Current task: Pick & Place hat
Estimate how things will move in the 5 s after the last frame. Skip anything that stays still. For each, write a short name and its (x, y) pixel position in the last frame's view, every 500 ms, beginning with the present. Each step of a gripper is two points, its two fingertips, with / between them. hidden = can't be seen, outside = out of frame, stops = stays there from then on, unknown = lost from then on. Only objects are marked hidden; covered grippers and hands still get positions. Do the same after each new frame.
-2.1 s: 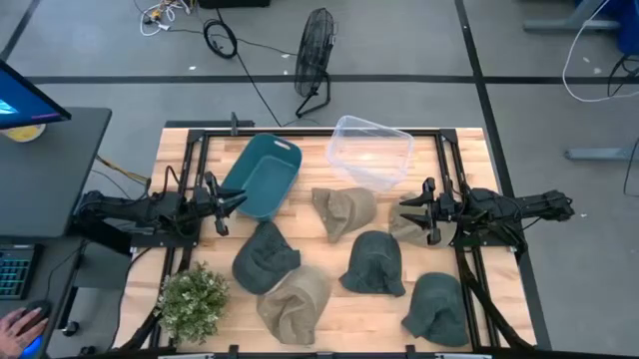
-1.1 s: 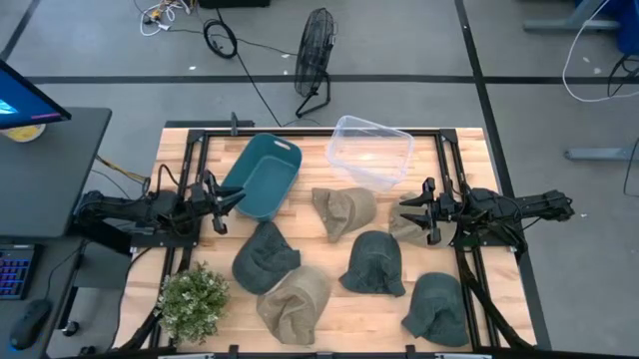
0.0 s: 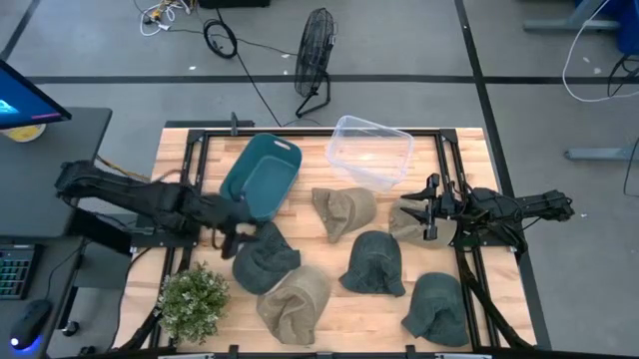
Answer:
dark green cap: (265, 259) (265, 259) (265, 259) (269, 240) (268, 191) (261, 167) (255, 179) (251, 186) stops
robot's left gripper: (262, 230)/(260, 243) (268, 258)/(266, 271) (267, 261)/(266, 272) (275, 260)/(275, 261) (268, 189)/(268, 190) (262, 189)/(262, 189) (257, 196)/(257, 201) (273, 182)/(273, 194) (285, 179)/(285, 192) stops
robot's right gripper: (400, 208)/(401, 197) (400, 209)/(400, 198) (400, 209)/(400, 198) (400, 208)/(400, 198) (400, 208)/(400, 198) (400, 208)/(400, 198) (400, 208)/(400, 198) (400, 205)/(401, 195) (400, 203)/(400, 192) (373, 246)/(372, 236) (375, 267)/(373, 257)

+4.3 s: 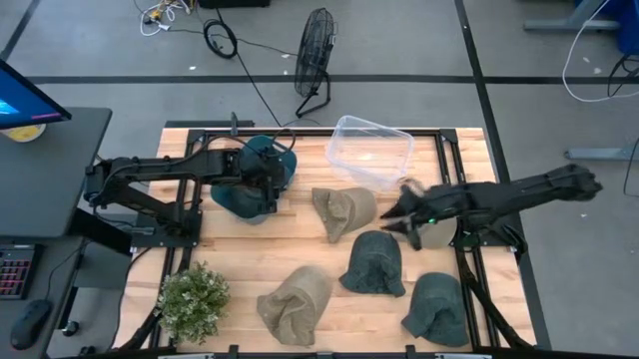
dark green cap: (374, 265) (374, 265) (376, 268) (370, 260) (351, 238) (332, 215) (333, 206) (294, 181) (261, 162) (256, 167) (252, 170)
robot's left gripper: (284, 176)/(285, 189) (284, 176)/(285, 189) (284, 176)/(285, 189) (296, 191)/(297, 201) (307, 203)/(307, 212) (315, 203)/(316, 212) (316, 205)/(316, 206) (291, 177)/(291, 177) (250, 161)/(250, 162) (250, 174)/(251, 175) (250, 192)/(255, 194)
robot's right gripper: (379, 231)/(378, 222) (372, 263)/(370, 253) (376, 264)/(375, 261) (362, 257)/(362, 256) (339, 229)/(339, 228) (333, 222)/(333, 222) (334, 216)/(332, 214) (345, 199)/(344, 195) stops

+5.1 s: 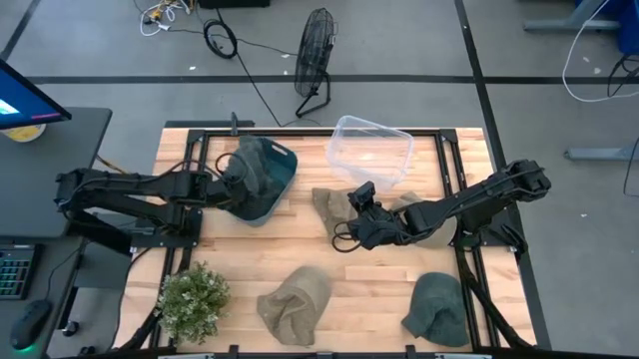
dark green cap: (253, 188) (256, 192) (256, 192) (256, 192) (256, 192) (258, 192) (265, 194) (268, 195) hidden hidden hidden
dark green cap: (252, 171) (249, 173) (250, 173) (250, 173) (250, 173) (258, 171) (268, 173) (279, 181) (272, 189) (276, 185) (275, 180)
teal plastic bin: (258, 182) (260, 183) (260, 183) (260, 183) (260, 183) (262, 183) (271, 184) (275, 185) (275, 185) (274, 179) (274, 177)
robot's left gripper: (252, 200)/(258, 202) (254, 200)/(260, 203) (235, 182)/(237, 190) (209, 171)/(208, 187) (210, 171)/(208, 186) (222, 174)/(222, 181) (228, 166)/(228, 166) (242, 170)/(242, 170) (232, 184)/(233, 184) (241, 186)/(241, 196) (269, 175)/(273, 187)
robot's right gripper: (350, 199)/(348, 194) (348, 204)/(346, 199) (344, 206)/(342, 202) (337, 207)/(335, 201) stops

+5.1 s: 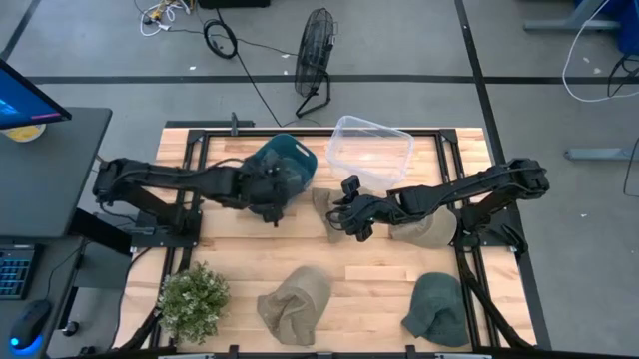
dark green cap: (437, 310) (437, 310) (437, 310) (437, 310) (437, 310) (437, 310) (437, 310) (409, 301) (381, 291) (353, 260) (342, 245)
robot's left gripper: (277, 177)/(279, 187) (265, 181)/(265, 181) (263, 178)/(263, 178) (273, 174)/(275, 180) (283, 169)/(287, 176) (285, 173)/(289, 180) (287, 183)/(292, 190) (289, 189)/(293, 196) (315, 221)/(318, 228) (323, 228)/(326, 234) (322, 229)/(325, 235)
robot's right gripper: (336, 209)/(334, 203) (338, 210)/(336, 204) (343, 215)/(341, 209) (358, 234)/(357, 228) (392, 290)/(390, 284) (432, 309)/(429, 299) (437, 314)/(434, 297) (436, 305)/(435, 304) (388, 296)/(388, 295) (351, 255)/(351, 255) (346, 250)/(346, 250)

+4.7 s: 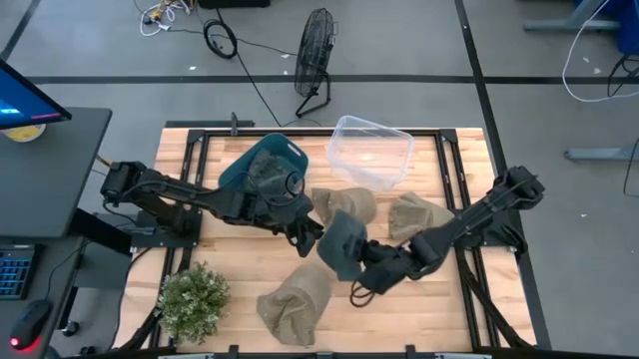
dark green cap: (342, 245) (342, 245) (341, 244) (331, 227) (319, 205) (296, 191) (272, 176) (268, 176) stops
robot's left gripper: (323, 230)/(326, 236) (323, 226)/(326, 232) (324, 227)/(327, 233) (324, 231)/(325, 231) (306, 206)/(306, 207) (258, 165)/(259, 166) (261, 171)/(262, 171) (265, 188)/(271, 190) (276, 212)/(281, 216) (255, 185)/(257, 186) (250, 178)/(250, 178)
robot's right gripper: (345, 245)/(345, 245) (353, 258)/(353, 258) (344, 245)/(344, 245) (337, 240)/(335, 239) (354, 225)/(353, 217) (359, 229)/(360, 221) (359, 231)/(360, 222) (359, 232)/(359, 223) (359, 232)/(359, 223) (358, 234)/(358, 225) (355, 237)/(356, 228)

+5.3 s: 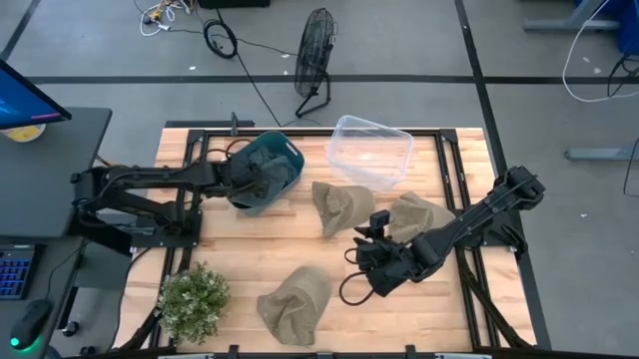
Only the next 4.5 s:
tan cap: (342, 206) (342, 206) (342, 206) (342, 206) (340, 211) (347, 169) (363, 141) (372, 151) (377, 155) (376, 156)
robot's left gripper: (250, 180)/(251, 180) (262, 174)/(262, 174) (276, 182)/(277, 185) stops
robot's right gripper: (354, 237)/(355, 228) (351, 244)/(350, 235) (336, 224)/(332, 214) (341, 221)/(335, 210) (335, 223)/(334, 222) (352, 171)/(352, 170) (359, 145)/(359, 145) (361, 146)/(361, 145) (368, 148)/(368, 146) (370, 148)/(370, 141)

